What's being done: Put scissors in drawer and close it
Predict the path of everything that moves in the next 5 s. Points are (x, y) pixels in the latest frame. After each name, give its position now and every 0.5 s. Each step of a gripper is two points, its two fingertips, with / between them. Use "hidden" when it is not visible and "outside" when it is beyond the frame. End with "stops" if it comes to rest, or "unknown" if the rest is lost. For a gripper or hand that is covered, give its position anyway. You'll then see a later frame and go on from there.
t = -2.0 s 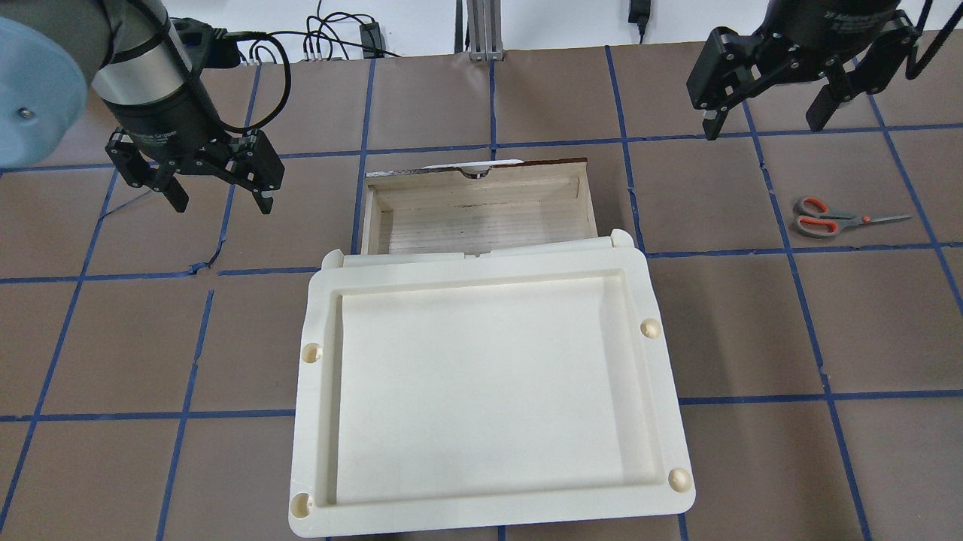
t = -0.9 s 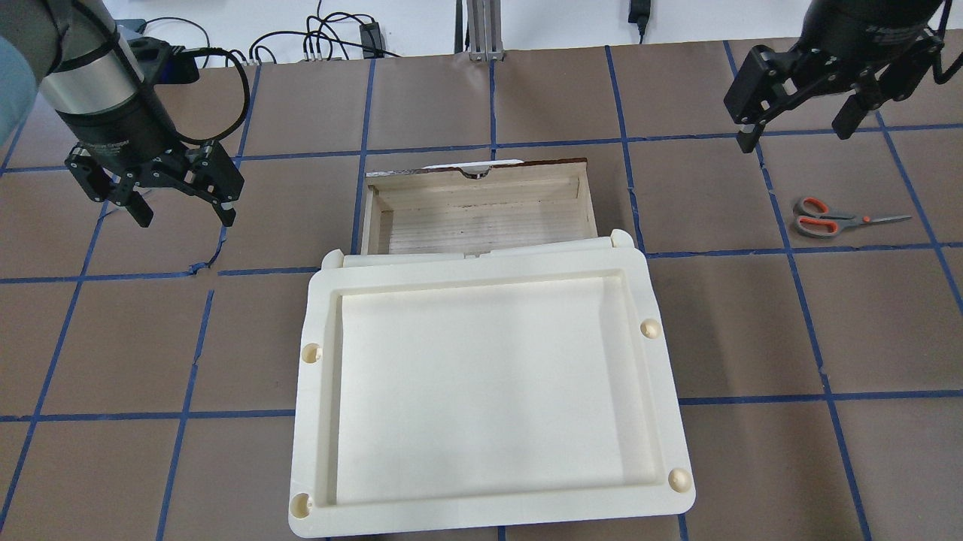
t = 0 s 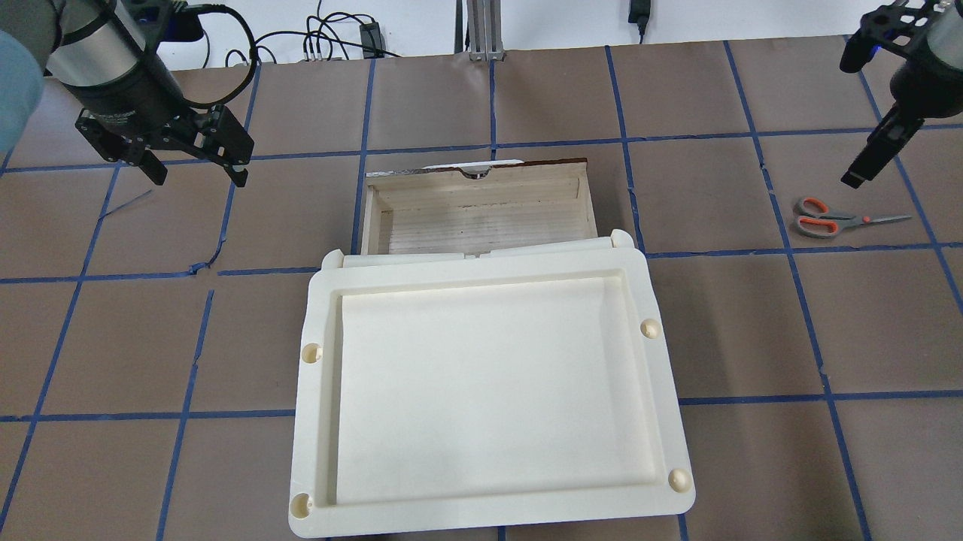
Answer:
orange and grey scissors: (846, 219) (846, 219) (846, 219) (846, 219) (846, 220) (847, 222) (848, 225) (856, 218) (870, 179) (817, 139) (653, 125)
robot's left gripper: (166, 178)/(240, 179) (191, 182)/(264, 182) (206, 187)/(278, 186) (207, 187)/(279, 187) (208, 188)/(280, 188) (208, 191)/(280, 190) (204, 187)/(276, 186) (201, 175)/(274, 170) (202, 182)/(277, 176) stops
robot's right gripper: (850, 179)/(884, 138) (887, 207)/(895, 161) (879, 228)/(867, 182) (864, 239)/(847, 195) (860, 242)/(843, 200) (858, 239)/(843, 206) (856, 233)/(848, 215) (875, 208)/(869, 193) (883, 185)/(878, 168) (825, 147)/(821, 130) (661, 128)/(658, 110)

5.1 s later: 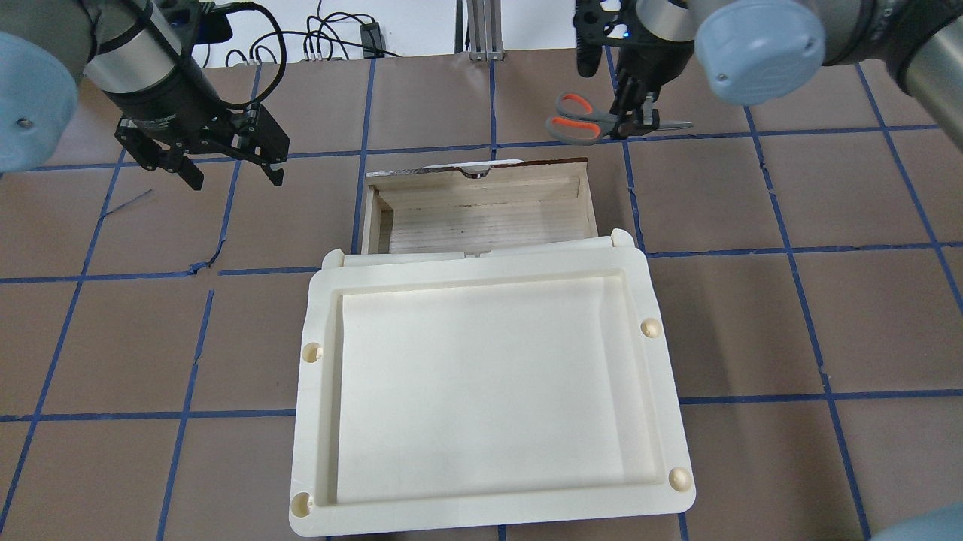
orange and grey scissors: (611, 122) (511, 172) (477, 198) (471, 208) (472, 218) (473, 223) (474, 227) stops
robot's left gripper: (204, 184)/(277, 179) (205, 184)/(278, 179) (205, 185)/(279, 180) (205, 185)/(278, 181) (202, 185)/(276, 180) (203, 187)/(277, 181) (203, 190)/(276, 184) (202, 186)/(275, 181) (197, 175)/(271, 170) (197, 158)/(270, 152) (228, 133)/(294, 125)
robot's right gripper: (619, 137)/(617, 118) (512, 188)/(512, 169) (479, 209)/(478, 191) (480, 228)/(479, 211) (479, 234)/(479, 217) (478, 237)/(478, 220) (478, 241)/(479, 223) (480, 254)/(481, 217) (505, 195)/(512, 143) (619, 139)/(642, 84) (677, 130)/(729, 84)

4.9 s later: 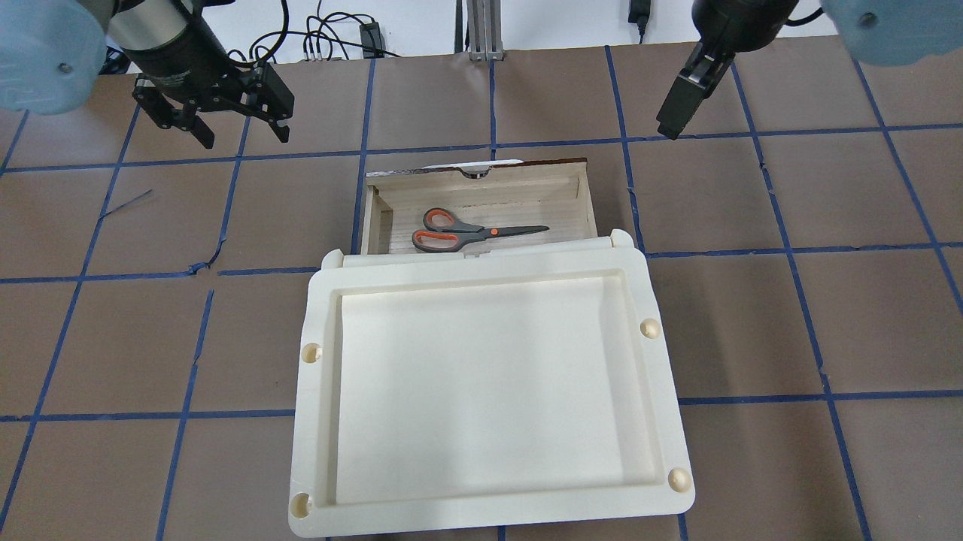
orange and grey scissors: (474, 231) (474, 231) (474, 231) (474, 231) (474, 231) (472, 233) (469, 235) (471, 248) (474, 255) (486, 270) hidden
wooden drawer with white handle: (479, 218) (479, 218) (479, 218) (479, 218) (479, 218) (476, 220) (473, 222) (477, 234) (478, 244) (489, 263) (492, 280)
robot's left gripper: (214, 142)/(283, 135) (268, 112)/(326, 103) (308, 133)/(358, 121) (338, 165)/(389, 152) (342, 181)/(393, 167) (341, 189)/(392, 175) (340, 198)/(392, 183) (354, 205)/(407, 188) (363, 213)/(417, 195) (375, 227)/(430, 210) (376, 242)/(433, 225)
robot's right gripper: (669, 132)/(709, 80) (695, 130)/(771, 104) (679, 143)/(762, 136) (679, 151)/(762, 146) (690, 149)/(773, 142) (695, 152)/(779, 143) stops

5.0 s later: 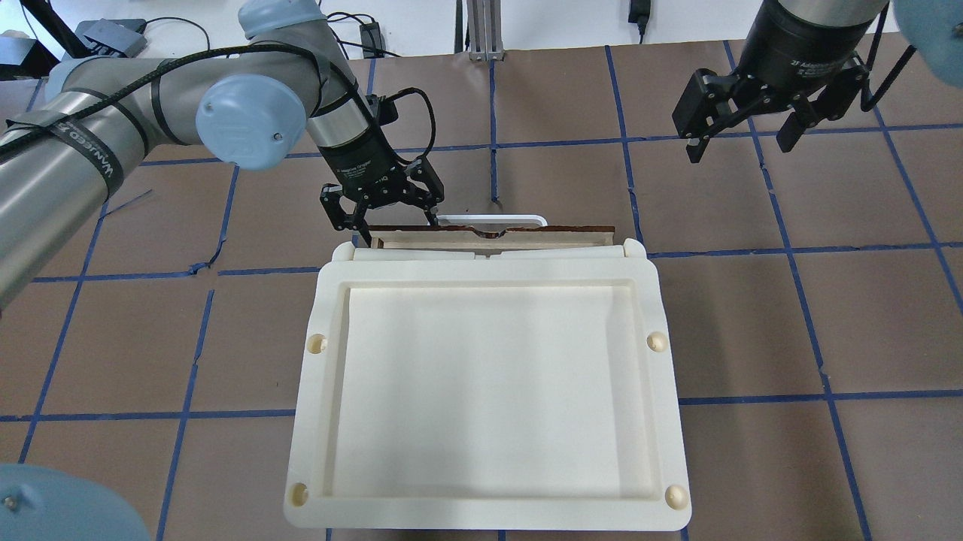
wooden drawer with white handle: (492, 280) (491, 291) (490, 295) (487, 298) (485, 300) hidden hidden hidden hidden hidden hidden
robot's left gripper: (376, 241)/(433, 225) (372, 252)/(430, 236) (370, 254)/(428, 239) (359, 255)/(418, 241) (353, 265)/(413, 252) (352, 271)/(412, 258) (351, 272)/(412, 259) (342, 227)/(402, 212) (263, 185)/(329, 173) (216, 166)/(288, 163) (216, 160)/(288, 159)

